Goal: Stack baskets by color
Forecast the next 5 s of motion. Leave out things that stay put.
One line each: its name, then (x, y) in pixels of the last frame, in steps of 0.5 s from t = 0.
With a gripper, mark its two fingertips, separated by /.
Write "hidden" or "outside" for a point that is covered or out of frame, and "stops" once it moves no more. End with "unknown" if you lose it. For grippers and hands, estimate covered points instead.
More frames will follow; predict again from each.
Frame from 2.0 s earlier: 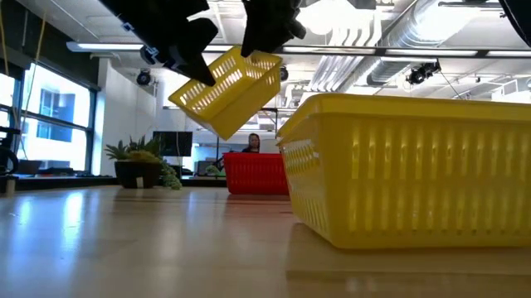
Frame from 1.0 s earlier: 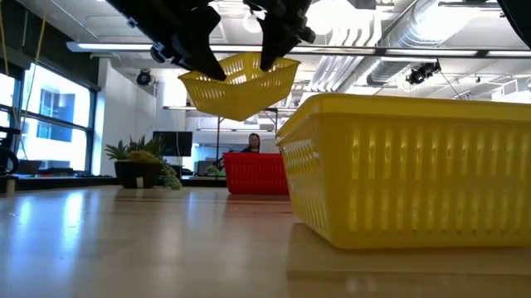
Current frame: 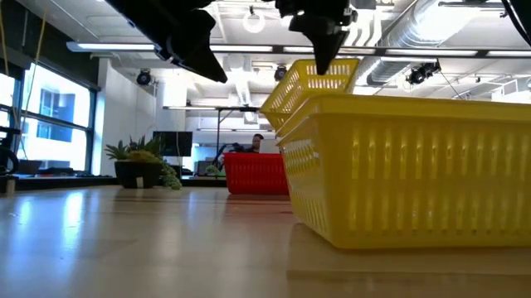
yellow plastic basket: (309, 98) (334, 95) (359, 70) (384, 45) (391, 36) (416, 66) (434, 107) (443, 142) (446, 162) stops
stack of yellow plastic baskets: (431, 171) (431, 171) (431, 171) (431, 171) (431, 171) (433, 171) (437, 172) (443, 175) stops
robot's left gripper: (220, 78)/(226, 80) (211, 89)/(216, 92) (206, 93)/(211, 96) (205, 94)/(210, 97) (204, 95)/(209, 98) (205, 95)/(208, 98) (202, 96)/(205, 101) (201, 98)/(203, 102) (200, 98)/(203, 102) (197, 106)/(200, 108) (196, 107)/(199, 109)
robot's right gripper: (320, 84)/(320, 84) (343, 83)/(343, 83) (395, 85)/(395, 85) (407, 80)/(407, 80) (418, 92)/(418, 92) (462, 121)/(462, 121) (475, 145)/(475, 145) (471, 146)/(486, 150) (441, 122)/(459, 129) (369, 84)/(377, 95) (382, 126)/(381, 133)

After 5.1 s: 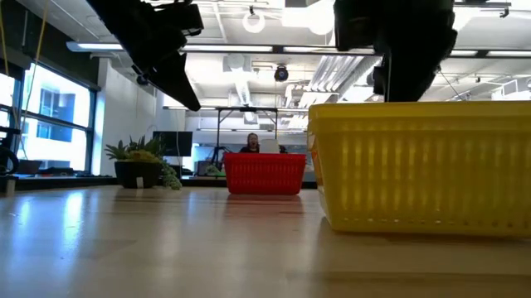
yellow plastic basket: (446, 162) (437, 165) (416, 169) (394, 172) (372, 172) (363, 170) stops
stack of yellow plastic baskets: (446, 175) (437, 175) (416, 177) (394, 177) (372, 177) (363, 175) stops
robot's left gripper: (196, 108)/(198, 109) (196, 108)/(198, 109) (194, 109)/(196, 111) (193, 109)/(196, 111) (193, 109)/(196, 111) (193, 110)/(195, 112) (191, 115)/(193, 117) stops
robot's right gripper: (385, 139)/(383, 145) (401, 189)/(397, 189) (392, 188)/(392, 188) (378, 181)/(377, 181) (360, 171)/(360, 171) (352, 170)/(352, 170) (353, 179)/(352, 178) (347, 171)/(345, 167) (353, 141)/(354, 142) (403, 117)/(404, 121) (484, 115)/(483, 120)

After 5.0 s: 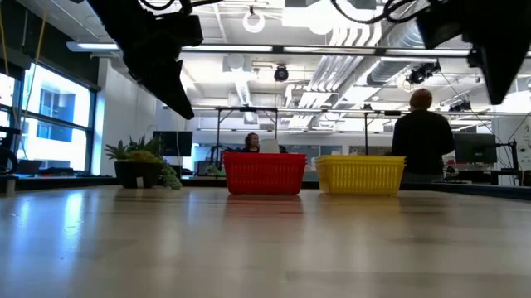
black plastic basket: hidden hidden hidden hidden (518, 177) (456, 173) (413, 174) (400, 177) (394, 176) stops
robot's left gripper: (191, 117)/(192, 118) (190, 117)/(192, 118) (190, 117)/(192, 118) (190, 117)/(192, 118) (190, 117)/(192, 118) (190, 117)/(192, 118) (190, 117)/(192, 118) (190, 117)/(192, 118) (189, 119)/(190, 119) (196, 94)/(197, 91) (190, 74)/(189, 65)
robot's right gripper: (484, 115)/(483, 120) outside outside outside (494, 196)/(493, 195) (410, 183)/(409, 183) (361, 171)/(361, 171) (361, 185)/(361, 185) (359, 176)/(355, 174) (349, 135)/(347, 136) (337, 89)/(336, 93)

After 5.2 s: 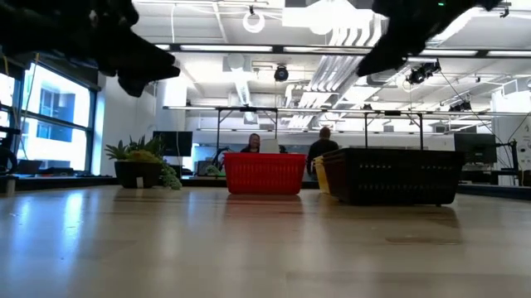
robot's left gripper: (181, 72)/(177, 63) (160, 72)/(154, 63) (148, 79)/(143, 72) (142, 81)/(135, 74) stops
robot's right gripper: (351, 80)/(350, 85) (390, 70)/(387, 76) (415, 67)/(410, 74) (415, 63)/(410, 72) (404, 87)/(398, 95) (405, 102)/(400, 110) stops

